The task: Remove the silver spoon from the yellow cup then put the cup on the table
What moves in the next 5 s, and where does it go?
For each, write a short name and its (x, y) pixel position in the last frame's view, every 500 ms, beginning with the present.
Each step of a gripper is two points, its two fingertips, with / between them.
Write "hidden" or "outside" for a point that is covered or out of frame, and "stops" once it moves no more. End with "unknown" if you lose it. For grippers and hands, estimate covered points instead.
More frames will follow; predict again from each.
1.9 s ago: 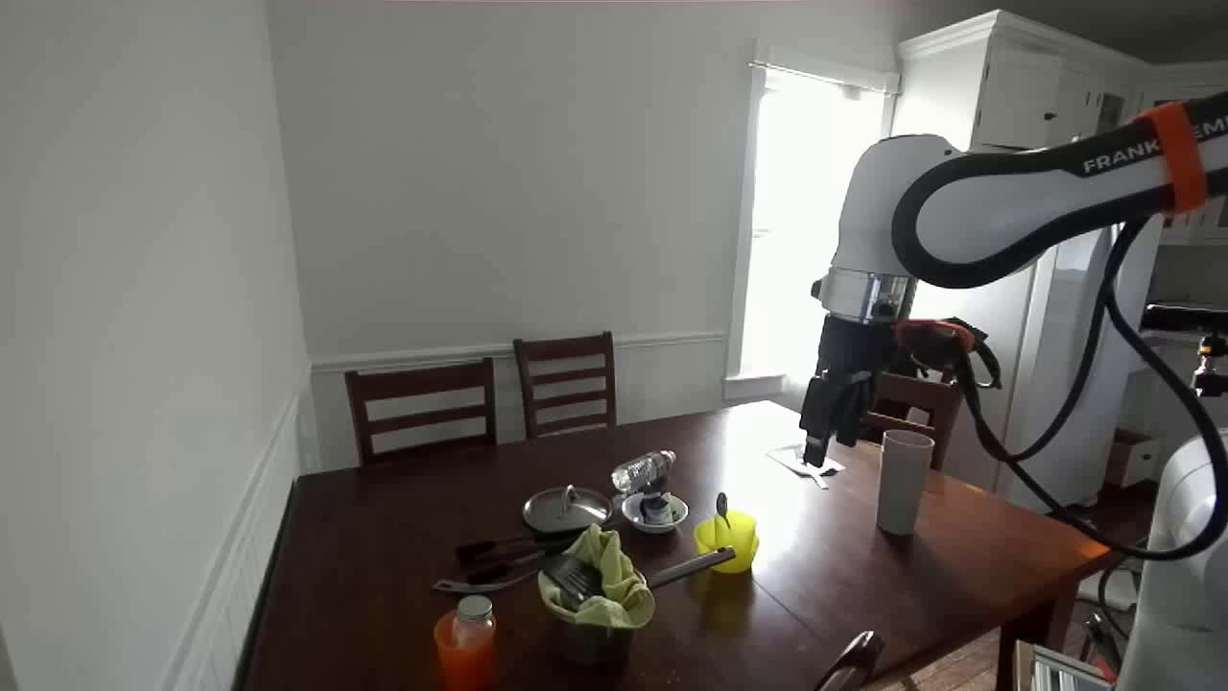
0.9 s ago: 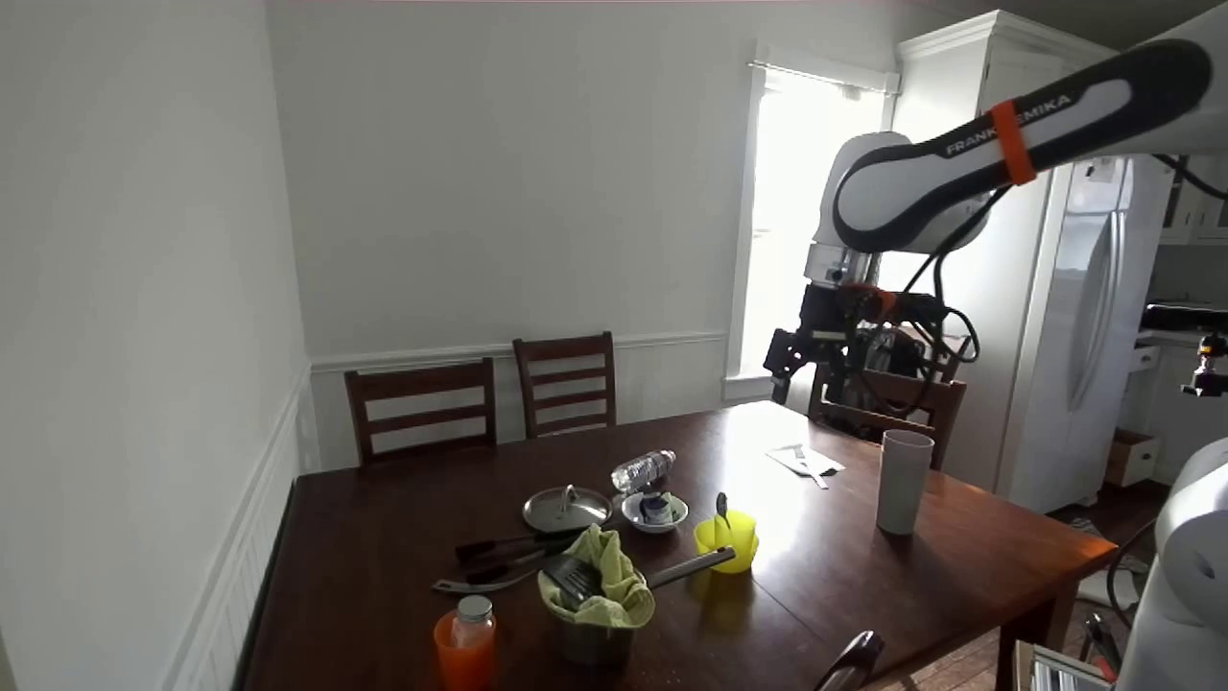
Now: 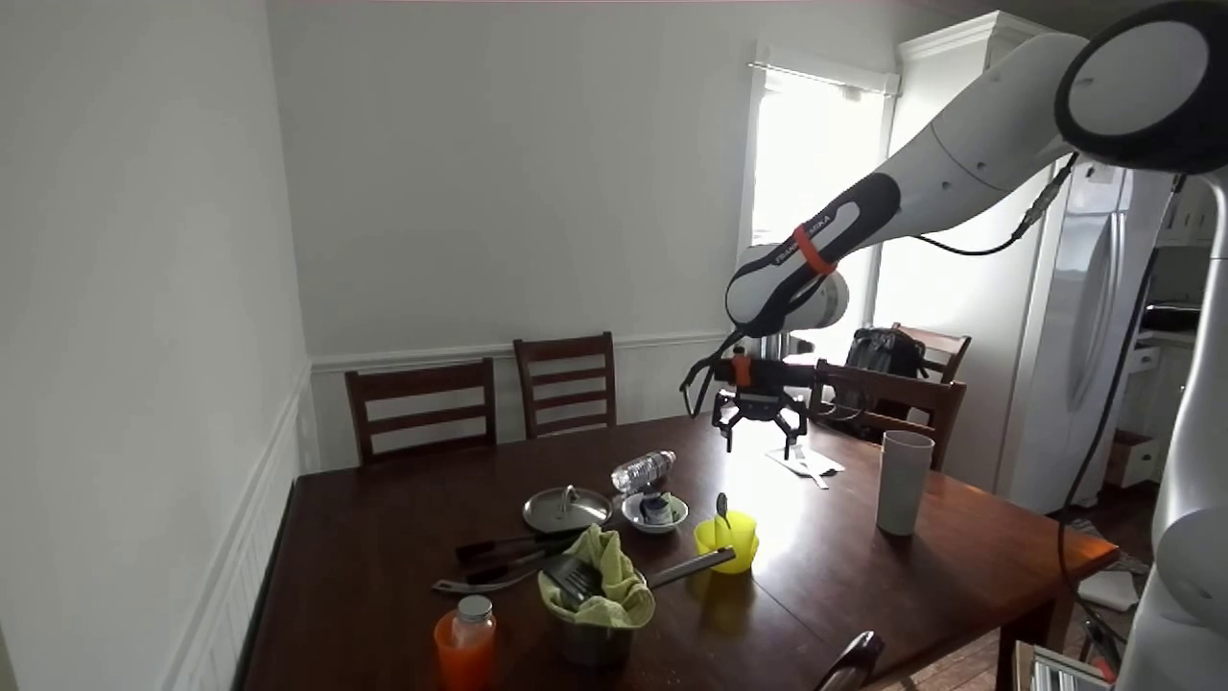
silver spoon: (729, 524) (729, 524) (729, 524) (729, 524) (729, 524) (729, 524) (729, 524) (727, 518) (725, 513) (734, 491) (758, 479)
gripper: (785, 456)/(733, 450) (796, 482)/(746, 473) (794, 489)/(747, 481) (763, 493)/(721, 483) (739, 504)/(712, 497) (733, 505)/(704, 497) (731, 508)/(707, 501) (719, 502)/(716, 501) (713, 487)/(711, 486) (717, 468)/(714, 467) (740, 445)/(738, 444)

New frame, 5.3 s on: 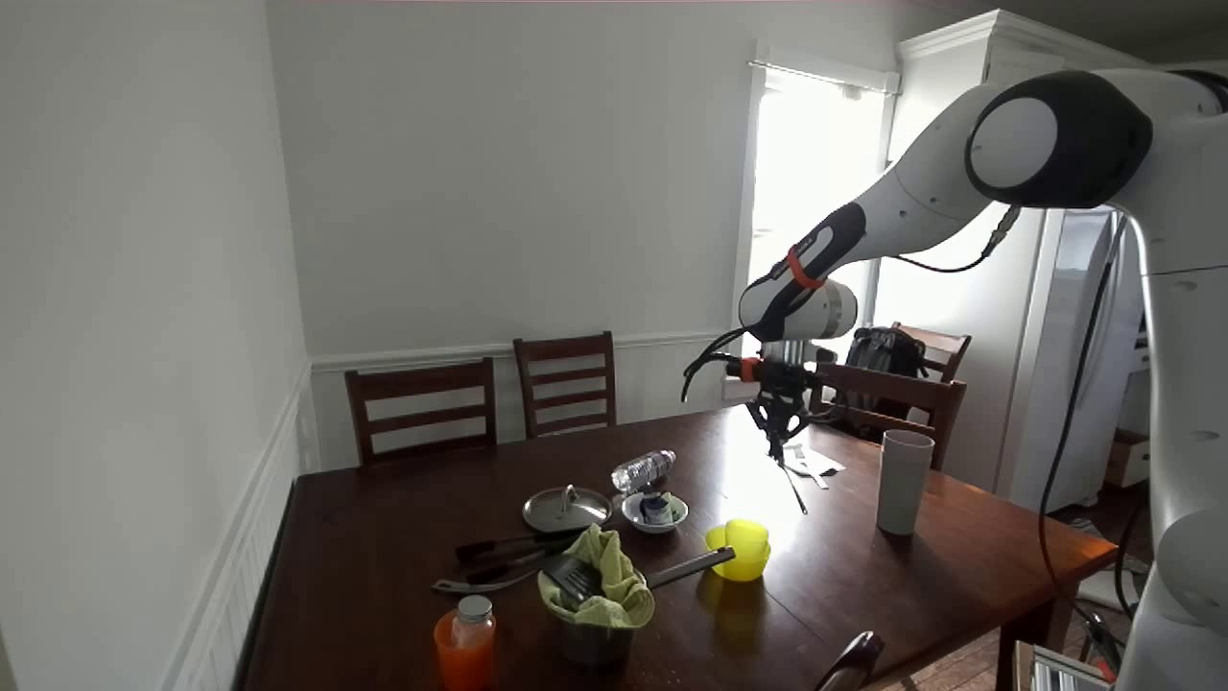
silver spoon: (791, 482) (810, 522) (813, 551) (816, 557) stops
gripper: (778, 456)/(775, 455) (801, 497)/(798, 496) (800, 521)/(797, 520) (812, 527)/(796, 522) (808, 515)/(772, 505) (798, 508)/(751, 506) (801, 509)/(753, 517) (798, 511)/(751, 521) (800, 513)/(754, 524) (783, 523)/(742, 531) (764, 536)/(747, 539)

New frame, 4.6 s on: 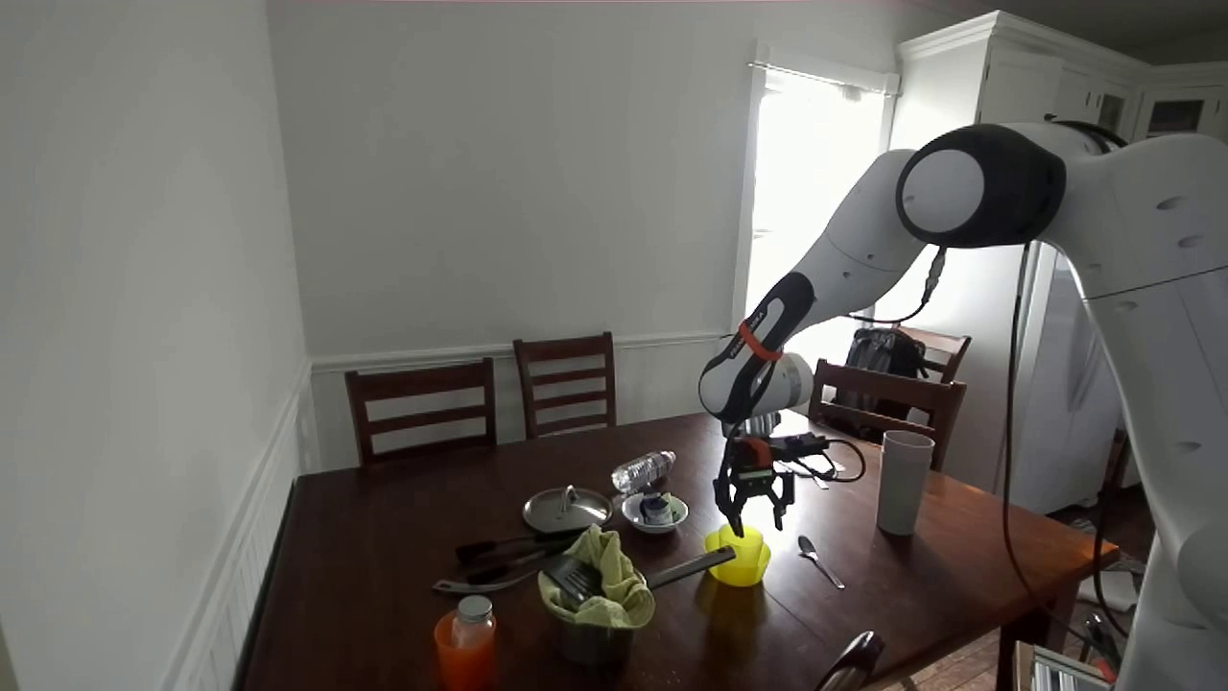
yellow cup: (741, 551) (736, 543) (732, 535) (737, 519) (743, 503) (750, 487) (747, 494) (740, 503) (738, 509) stops
gripper: (778, 527)/(742, 534) (761, 537)/(749, 539) (751, 527)/(748, 527) (761, 487)/(759, 487) (773, 476)/(771, 475) (771, 478)/(769, 478) (769, 488)/(766, 488) (763, 498)/(760, 498) (766, 500)/(752, 498) (777, 477)/(743, 471) (804, 448)/(761, 441)

